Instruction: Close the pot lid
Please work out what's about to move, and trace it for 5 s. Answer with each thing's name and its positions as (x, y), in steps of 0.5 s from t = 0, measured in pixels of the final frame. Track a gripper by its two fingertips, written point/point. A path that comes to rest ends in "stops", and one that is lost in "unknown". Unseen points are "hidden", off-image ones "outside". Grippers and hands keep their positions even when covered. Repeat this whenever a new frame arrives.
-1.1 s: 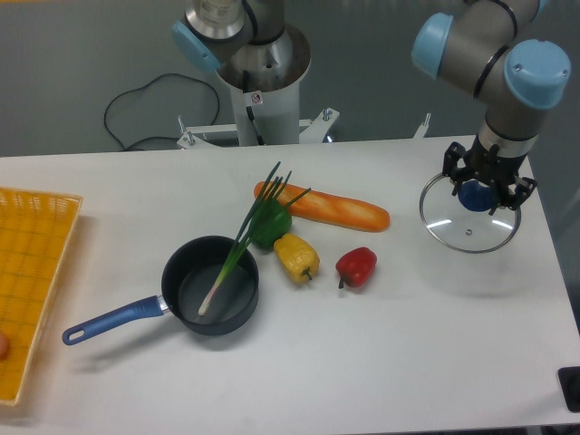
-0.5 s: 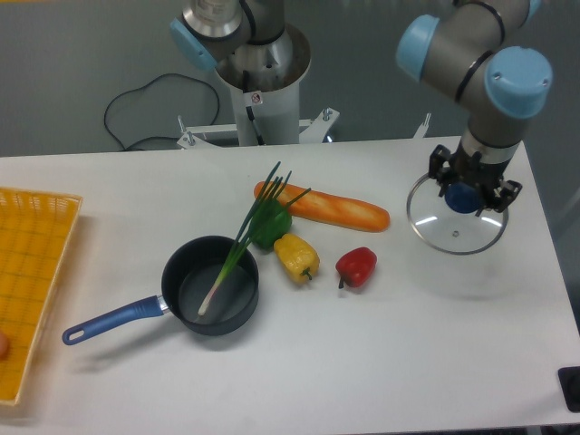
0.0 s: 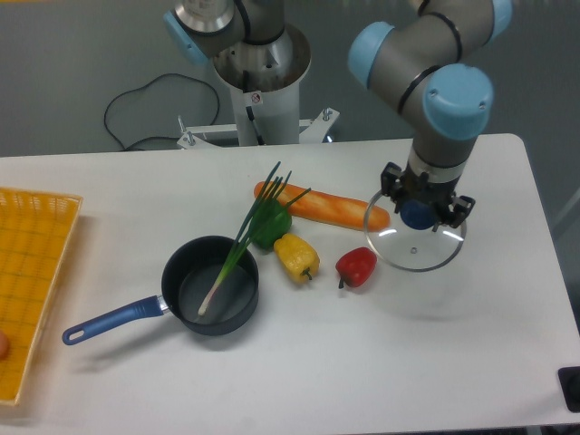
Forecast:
glass lid with blue knob: (415, 229) (369, 237) (319, 246) (276, 253) (250, 258) (239, 259) (229, 261) (223, 265) (217, 268) (212, 272) (210, 275)
gripper: (429, 224)/(406, 213) (380, 230)/(358, 219) (334, 236)/(312, 226) (283, 253)/(262, 244) (256, 254)/(236, 245) (245, 254)/(225, 245) (236, 260)/(216, 251) (230, 266)/(210, 257) (224, 270)/(204, 260) (219, 271)/(199, 262) (214, 275)/(194, 265)

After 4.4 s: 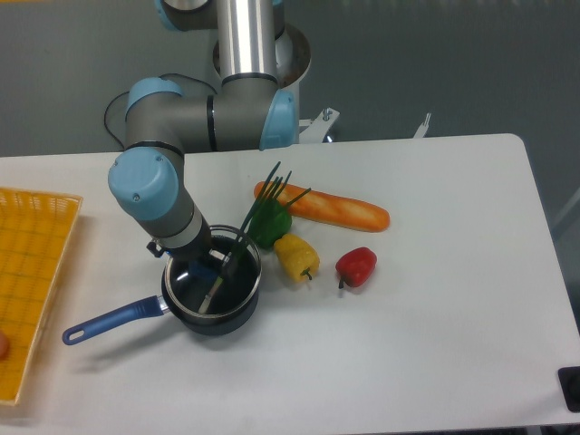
gripper: (219, 270)/(199, 261) (214, 275)/(194, 265) (214, 275)/(194, 266) (214, 274)/(194, 264) (214, 271)/(194, 261) (216, 270)/(196, 260) (219, 272)/(194, 260) (229, 274)/(188, 255) (231, 266)/(188, 247) (268, 254)/(220, 238) (364, 226)/(311, 216)

